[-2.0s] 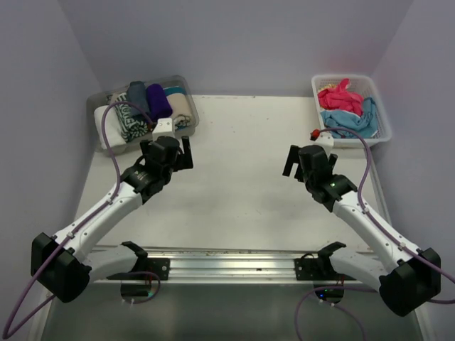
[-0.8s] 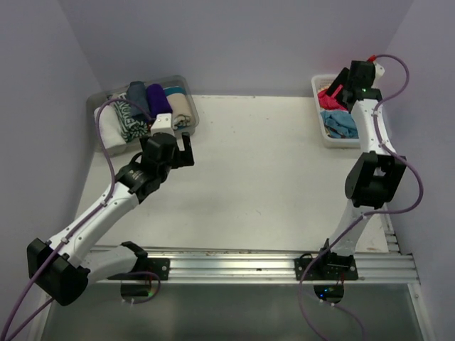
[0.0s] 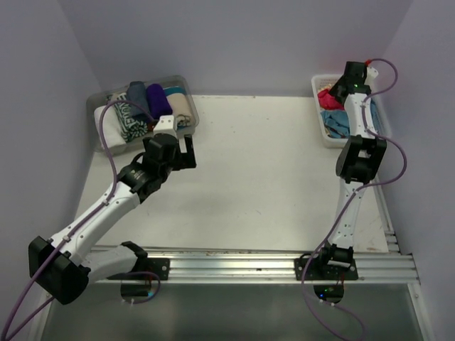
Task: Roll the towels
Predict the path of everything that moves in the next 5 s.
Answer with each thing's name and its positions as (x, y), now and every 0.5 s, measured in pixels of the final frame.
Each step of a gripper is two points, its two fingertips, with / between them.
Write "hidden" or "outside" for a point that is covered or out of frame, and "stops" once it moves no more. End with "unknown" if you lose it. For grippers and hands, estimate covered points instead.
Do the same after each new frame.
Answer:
pink towel: (341, 99) (341, 99) (341, 99) (341, 99) (340, 98) (339, 97) (308, 96) (259, 104) (242, 180) (244, 183) (245, 183)
robot's left gripper: (167, 155)/(193, 154) (171, 158)/(196, 156) (172, 162)/(197, 161) (173, 164)/(198, 162) (174, 166)/(199, 164) (177, 169)/(201, 167) (179, 175)/(203, 174) (167, 167)/(190, 162) (161, 155)/(185, 150) (190, 166)/(210, 166) (202, 165)/(214, 164)
robot's right gripper: (336, 96)/(348, 105) (341, 96)/(341, 96) (330, 95)/(343, 107) (330, 91)/(342, 102) (341, 99)/(342, 100) (341, 105)/(341, 105) (310, 88)/(310, 88) (282, 56)/(282, 56) (255, 149)/(259, 149) (284, 165)/(298, 167) (282, 174)/(296, 176)

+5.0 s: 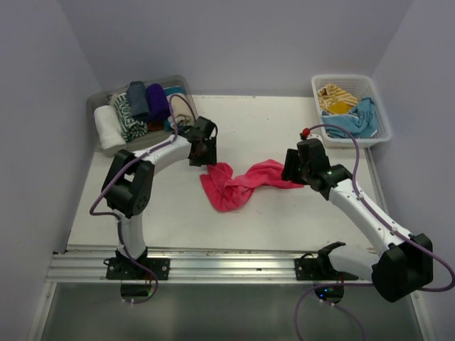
pink towel: (245, 183) (245, 183) (242, 181) (240, 180) (236, 170) (232, 154) (233, 157) (236, 167) (236, 169) (233, 168) (229, 165)
robot's left gripper: (202, 165)/(214, 165) (209, 165)/(210, 165) (206, 151)/(206, 151) (199, 149)/(199, 149) (189, 124)/(189, 124) (148, 109)/(148, 109) (161, 162)/(161, 162) (159, 153)/(159, 153) (158, 152)/(158, 152) (155, 148)/(155, 148) (145, 129)/(145, 129)
robot's right gripper: (282, 174)/(296, 176) (283, 176)/(296, 179) (282, 180)/(298, 183) (290, 184)/(301, 188) (303, 138)/(303, 138) (333, 122)/(333, 122) (307, 173)/(315, 176) (297, 174)/(309, 176) (291, 188)/(303, 192) (300, 179)/(300, 179) (328, 132)/(328, 132)

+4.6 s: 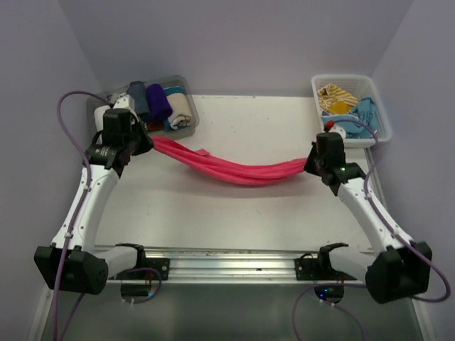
pink towel: (227, 167) (230, 165) (232, 163) (233, 163) (233, 163) (233, 163) (236, 158) (241, 150) (218, 182) (153, 220) (160, 221)
robot's left gripper: (152, 141)/(152, 141) (147, 131)/(147, 131) (157, 143)/(157, 143) (157, 147)/(157, 147) (157, 147)/(157, 147) (157, 147)/(157, 147) (151, 132)/(151, 132) (122, 101)/(122, 101) (99, 132)/(99, 132) (133, 154)/(133, 154) (127, 152)/(127, 152)
robot's right gripper: (308, 163)/(308, 163) (312, 131)/(313, 131) (290, 160)/(299, 162) (277, 180)/(287, 182) (277, 180)/(285, 184) (279, 184)/(279, 184) (303, 149)/(303, 149) (353, 134)/(353, 134) (393, 173)/(393, 173) (316, 175)/(316, 175) (208, 199)/(219, 194)

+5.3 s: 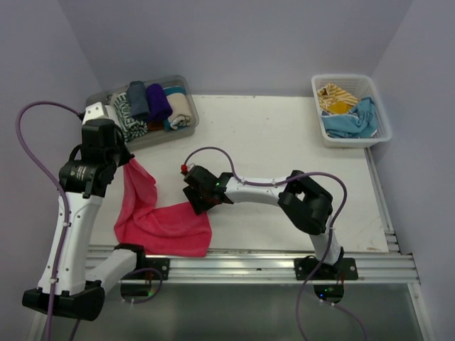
pink towel: (160, 221) (160, 221) (165, 215) (207, 150) (230, 184) (221, 192) (232, 188) (232, 171) (240, 156) (227, 196) (230, 187)
robot's left gripper: (124, 151)/(124, 151) (123, 151)/(123, 151) (122, 150)/(122, 150) (115, 130)/(115, 130) (94, 141)/(94, 141) (119, 151)/(119, 151) (152, 157)/(152, 157) (143, 142)/(143, 142) (111, 139)/(111, 139) (107, 149)/(107, 149) (147, 160)/(147, 160)
robot's right gripper: (196, 211)/(205, 205) (194, 202)/(201, 198) (215, 197)/(215, 197) (291, 141)/(291, 141) (348, 161)/(348, 161) (329, 161)/(329, 161) (297, 140)/(297, 140) (308, 133)/(308, 133) (359, 141)/(359, 141) (347, 161)/(347, 161) (306, 154)/(306, 154)

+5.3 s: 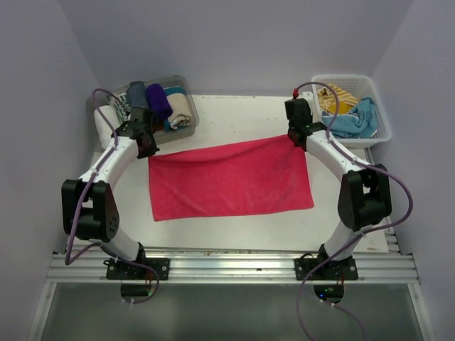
pink towel: (232, 180) (232, 185) (232, 190) stops
robot's left gripper: (150, 154)/(150, 154) (147, 151)/(147, 151) (148, 177)/(148, 177) (151, 187)/(151, 187) (147, 201)/(161, 193) (159, 186)/(165, 183) (167, 197)/(174, 194) (166, 202)/(172, 199) stops
robot's right gripper: (303, 132)/(303, 132) (309, 140)/(309, 140) (313, 164)/(313, 164) (315, 183)/(315, 183) (312, 187)/(318, 189) (308, 177)/(310, 177) (302, 189)/(306, 190) (304, 196)/(310, 197) (308, 189)/(315, 191) (307, 186)/(308, 187) (313, 181)/(313, 181)

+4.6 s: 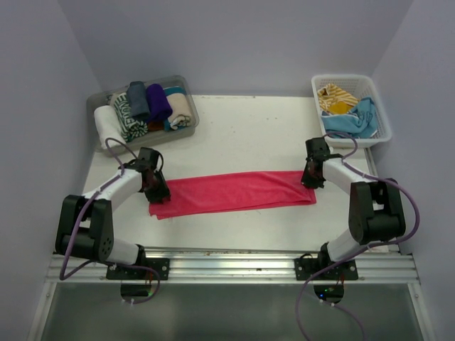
pink towel: (232, 193) (232, 193) (232, 193) (232, 193) (235, 193) (246, 190) (228, 194) (215, 196) stops
robot's left gripper: (163, 202)/(169, 199) (163, 202)/(169, 199) (163, 201)/(170, 198) (162, 198)/(168, 195) (165, 198)/(171, 196) (187, 196)/(193, 194) (173, 193)/(180, 191) (168, 201)/(172, 199) (167, 201)/(172, 199) (160, 192)/(165, 190) (177, 195)/(181, 194)
robot's right gripper: (308, 187)/(308, 187) (312, 181)/(316, 182) (312, 182)/(318, 184) (309, 186)/(312, 187) (314, 182)/(314, 183) (312, 164)/(312, 164) (249, 164)/(249, 164) (198, 181)/(198, 181) (183, 192)/(184, 192) (196, 183)/(202, 181) (251, 186)/(262, 186)

